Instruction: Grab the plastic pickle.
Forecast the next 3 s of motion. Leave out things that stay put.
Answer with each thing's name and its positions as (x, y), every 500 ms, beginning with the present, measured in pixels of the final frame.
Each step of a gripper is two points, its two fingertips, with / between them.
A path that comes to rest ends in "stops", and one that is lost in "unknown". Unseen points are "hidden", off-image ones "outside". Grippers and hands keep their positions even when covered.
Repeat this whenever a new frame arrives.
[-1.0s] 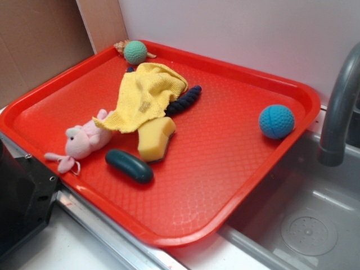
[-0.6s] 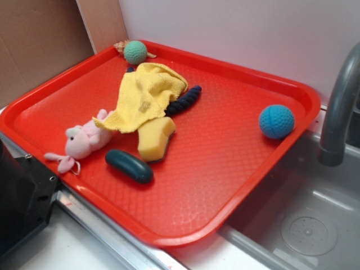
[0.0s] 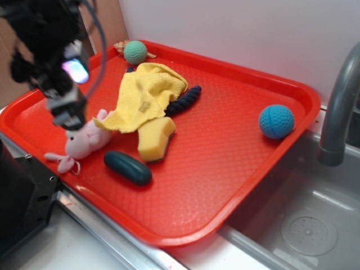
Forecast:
dark green plastic pickle: (128, 168) (128, 168) (128, 169) (128, 169) (129, 168) (132, 168) (115, 138)
yellow sponge: (155, 138) (160, 140) (174, 145) (174, 145) (176, 145) (185, 151) (186, 151)
yellow cloth: (144, 97) (147, 100) (152, 105) (153, 107) (155, 109) (157, 111) (156, 111)
robot's right gripper: (86, 80)/(86, 112) (137, 130)/(119, 161) (148, 142)/(124, 175) (150, 147)/(126, 179) (153, 155)/(128, 190) (159, 178)/(141, 204) (139, 142)/(126, 161)

